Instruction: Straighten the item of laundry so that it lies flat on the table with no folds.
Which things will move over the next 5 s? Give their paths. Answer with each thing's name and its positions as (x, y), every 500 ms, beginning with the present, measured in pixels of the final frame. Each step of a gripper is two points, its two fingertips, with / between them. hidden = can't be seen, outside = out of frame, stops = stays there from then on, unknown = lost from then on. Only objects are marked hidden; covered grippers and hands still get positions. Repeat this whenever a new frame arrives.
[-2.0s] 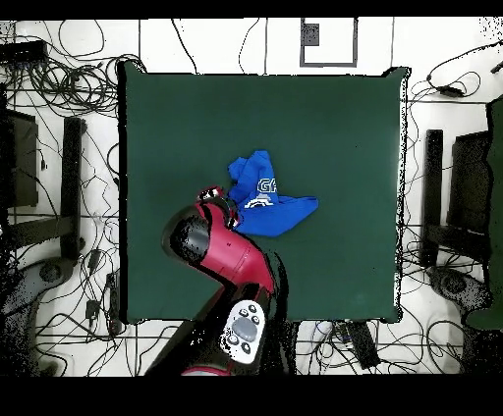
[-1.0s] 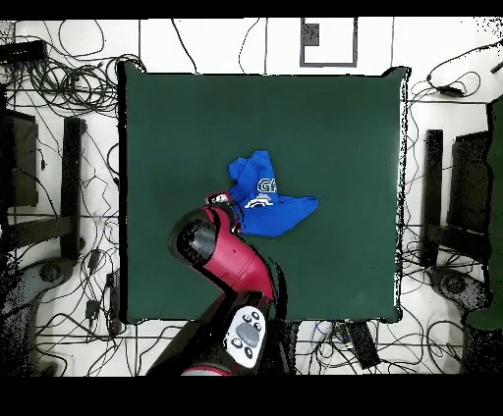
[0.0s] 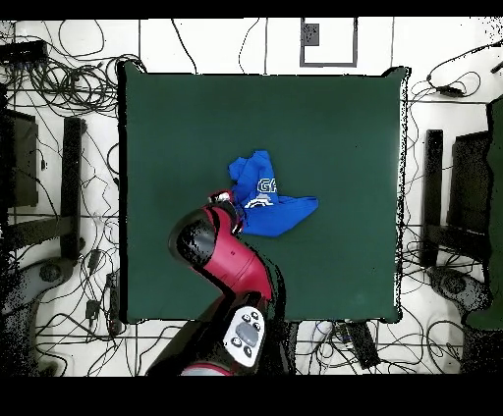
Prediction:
gripper: (241, 191)/(246, 206) (248, 187)/(253, 201) (247, 186)/(252, 200) (236, 186)/(241, 200) (235, 186)/(240, 200) (238, 188)/(242, 203) (238, 194)/(242, 207) (226, 198)/(229, 212) (217, 204)/(220, 218) (237, 205)/(239, 220) (245, 205)/(248, 220)

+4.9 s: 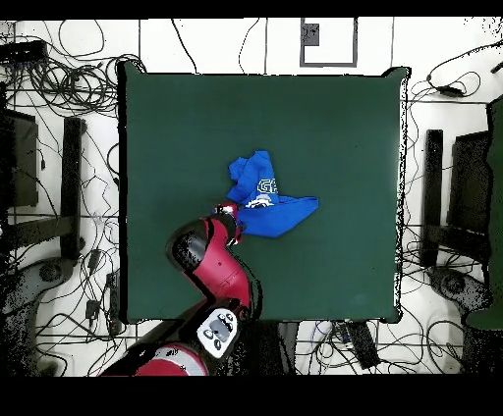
gripper: (246, 206)/(248, 220) (244, 205)/(247, 219) (243, 205)/(247, 219) (242, 205)/(246, 219) (241, 206)/(245, 220) (240, 207)/(245, 220) (240, 208)/(245, 221) (239, 208)/(244, 221) (236, 205)/(240, 218) (230, 199)/(234, 213) (227, 196)/(231, 209)

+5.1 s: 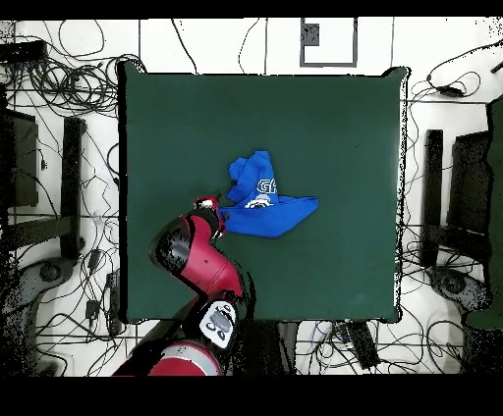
gripper: (226, 196)/(230, 209) (222, 196)/(226, 210) (216, 197)/(220, 211) (216, 198)/(220, 212) (220, 197)/(224, 211) (222, 199)/(227, 212) (221, 208)/(222, 211) (225, 214)/(225, 214) (226, 213)/(226, 213) (230, 214)/(230, 214) (232, 228)/(232, 228)

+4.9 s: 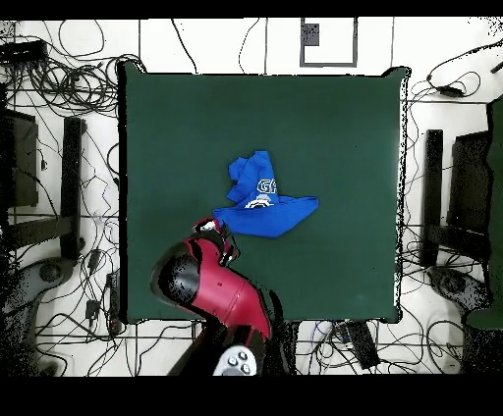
gripper: (232, 225)/(232, 225) (243, 228)/(243, 228) (247, 219)/(256, 232) (243, 223)/(252, 236) (237, 224)/(246, 237) (238, 224)/(245, 238) (235, 218)/(240, 233) (230, 216)/(234, 231) (231, 215)/(234, 230) (233, 218)/(237, 232) (236, 223)/(239, 237)

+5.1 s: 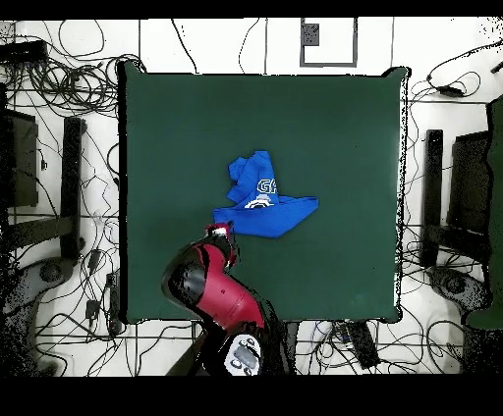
gripper: (237, 223)/(239, 238) (233, 224)/(236, 238) (226, 213)/(228, 228) (234, 205)/(236, 220) (242, 202)/(243, 217) (238, 202)/(240, 216) (234, 200)/(236, 214) (234, 194)/(236, 209) (236, 194)/(238, 208) (236, 193)/(238, 208) (232, 188)/(235, 203)

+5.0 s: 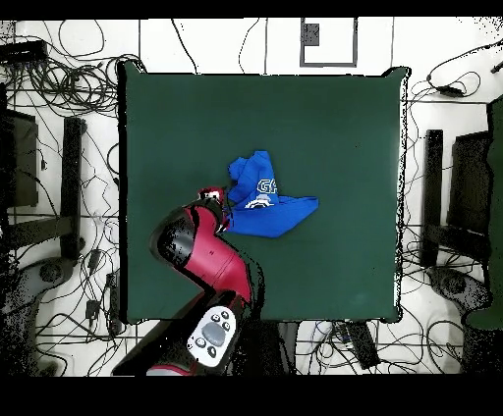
gripper: (232, 188)/(235, 203) (234, 186)/(237, 201) (244, 186)/(246, 201) (243, 186)/(245, 201) (233, 186)/(236, 201) (227, 186)/(230, 201) (230, 186)/(233, 200) (232, 185)/(235, 200) (234, 185)/(237, 200) (238, 191)/(241, 205) (237, 195)/(240, 209)

